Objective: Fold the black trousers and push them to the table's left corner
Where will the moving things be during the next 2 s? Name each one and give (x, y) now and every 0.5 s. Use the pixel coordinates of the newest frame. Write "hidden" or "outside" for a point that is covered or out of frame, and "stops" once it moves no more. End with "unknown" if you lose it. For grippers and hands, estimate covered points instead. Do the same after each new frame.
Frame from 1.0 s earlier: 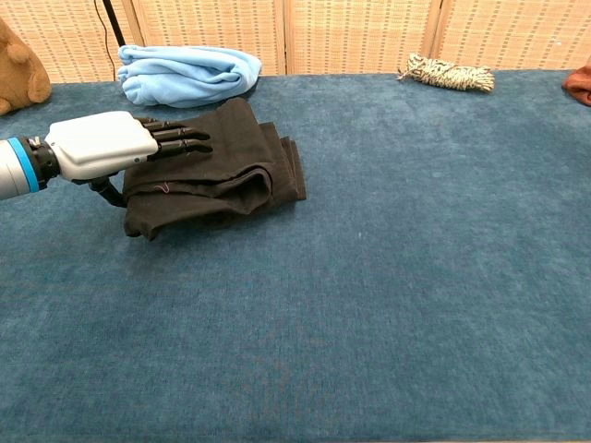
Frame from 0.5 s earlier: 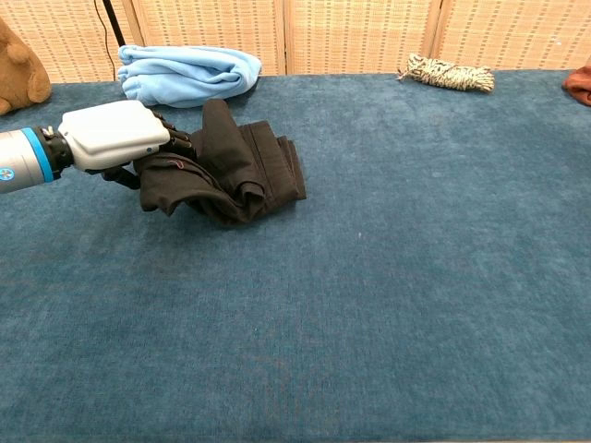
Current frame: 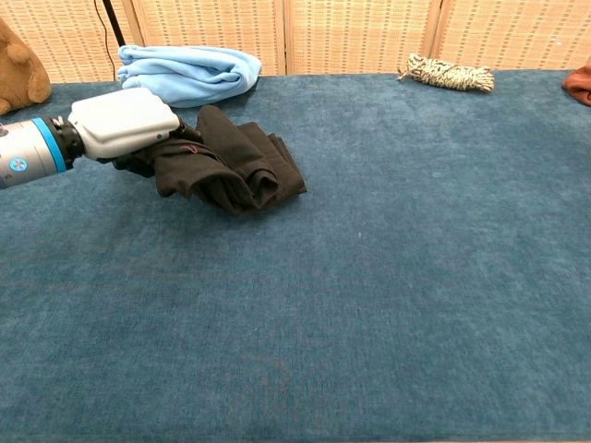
black trousers: (224, 165) (105, 167) (25, 215) (14, 245) (19, 255)
robot's left hand: (167, 157) (60, 119) outside outside outside

